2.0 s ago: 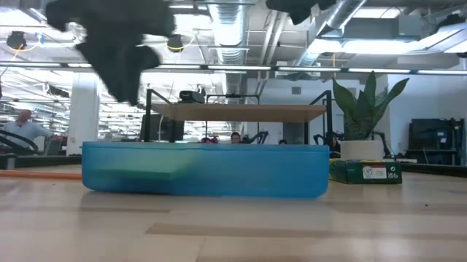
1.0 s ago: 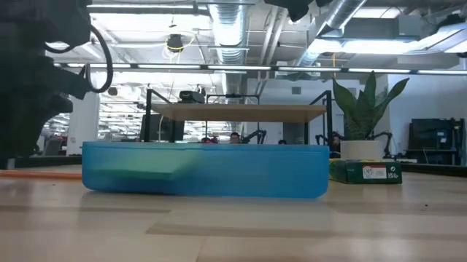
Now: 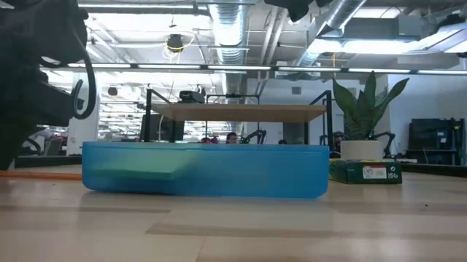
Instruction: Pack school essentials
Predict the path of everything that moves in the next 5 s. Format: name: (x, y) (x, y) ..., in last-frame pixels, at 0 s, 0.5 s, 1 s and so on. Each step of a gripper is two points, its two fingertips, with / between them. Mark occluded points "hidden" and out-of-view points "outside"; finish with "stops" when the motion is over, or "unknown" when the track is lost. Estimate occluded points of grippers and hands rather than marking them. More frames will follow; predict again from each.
orange pencil: (55, 175) (55, 173) (57, 141) (138, 88) (211, 115) hidden hidden hidden hidden hidden hidden
robot's left gripper: outside outside outside (75, 95)/(75, 95) (144, 134)/(144, 134) (153, 141)/(148, 140) (85, 112)/(73, 109) outside outside outside outside

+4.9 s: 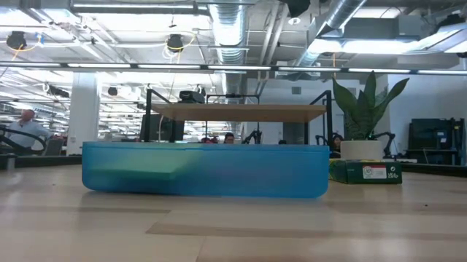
mint green pencil: hidden hidden hidden (204, 46) (210, 116) (212, 136) hidden hidden hidden hidden hidden
translucent blue pencil case: (206, 170) (206, 170) (206, 170) (206, 170) (206, 170) (194, 169) (180, 169) stops
robot's left gripper: outside outside outside (86, 102)/(86, 102) (144, 146)/(144, 146) (143, 155)/(139, 155) (114, 112)/(102, 108) (79, 90)/(63, 79) (40, 144)/(30, 133) outside outside

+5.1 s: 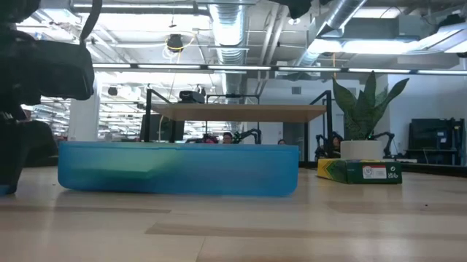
blue eraser: (3, 190) (2, 190) (1, 189) (1, 188) (0, 189) (5, 194) (19, 185) (23, 185) (26, 184) stops
robot's left gripper: outside (4, 172)/outside outside outside outside outside (15, 172)/(15, 172) (32, 170)/(32, 170) (24, 170)/(19, 170) (40, 169)/(25, 170) (36, 169)/(21, 170)

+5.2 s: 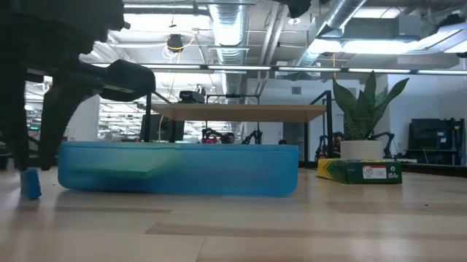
blue eraser: (31, 184) (30, 184) (30, 184) (31, 184) (32, 168) (87, 96) (180, 114) (181, 115) hidden hidden hidden
robot's left gripper: (42, 169)/(27, 170) (46, 169)/(27, 170) (59, 150)/(27, 151) (42, 173)/(7, 174) (30, 185)/(24, 185) (91, 98)/(91, 98) (182, 113)/(182, 113) (185, 113)/(179, 108) (171, 112)/(159, 106) (195, 31)/(187, 22) outside
robot's right gripper: outside outside outside outside outside outside outside outside outside outside/(270, 1) (273, 7)/(267, 15)

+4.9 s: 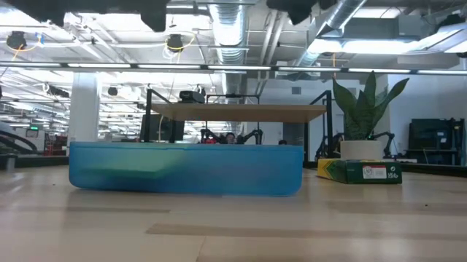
robot's left gripper: outside outside outside (192, 5)/outside (191, 8)/outside (191, 13)/(186, 4) (191, 12)/(186, 4) (191, 12)/(186, 4) (191, 13)/(186, 4) (190, 15)/(186, 6) (189, 19)/(185, 11)
robot's right gripper: outside/(269, 6) (254, 58)/(252, 64) (312, 85)/(312, 92) (340, 109)/(343, 115) (347, 149)/(360, 150) (351, 142)/(364, 145) (362, 139)/(367, 146) (352, 137)/(360, 146) (329, 135)/(360, 146) (331, 136)/(363, 144) (341, 119)/(371, 131)

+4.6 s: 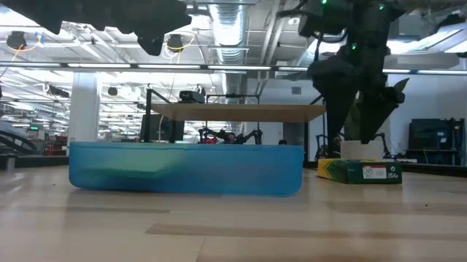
green and yellow crayon box: (359, 171) (359, 171) (359, 171) (358, 171) (358, 171) (350, 171) (348, 171) (359, 172) (367, 172) (366, 172) (360, 171)
robot's left gripper: (190, 18)/(185, 9) (189, 22)/(184, 13) (189, 25)/(186, 16) (189, 28)/(185, 20) (188, 31)/(184, 23) (187, 32)/(184, 24) (187, 32)/(184, 24) (187, 32)/(184, 24) (187, 32)/(184, 24) (188, 32)/(184, 24) (186, 37)/(183, 29)
robot's right gripper: (334, 135)/(365, 142) (342, 119)/(373, 133) (343, 118)/(373, 136) (339, 121)/(373, 140) (330, 141)/(368, 155) (322, 161)/(359, 174) (317, 159)/(356, 174) (350, 170)/(385, 175) (339, 147)/(373, 157) (337, 148)/(371, 156) (337, 170)/(369, 173)

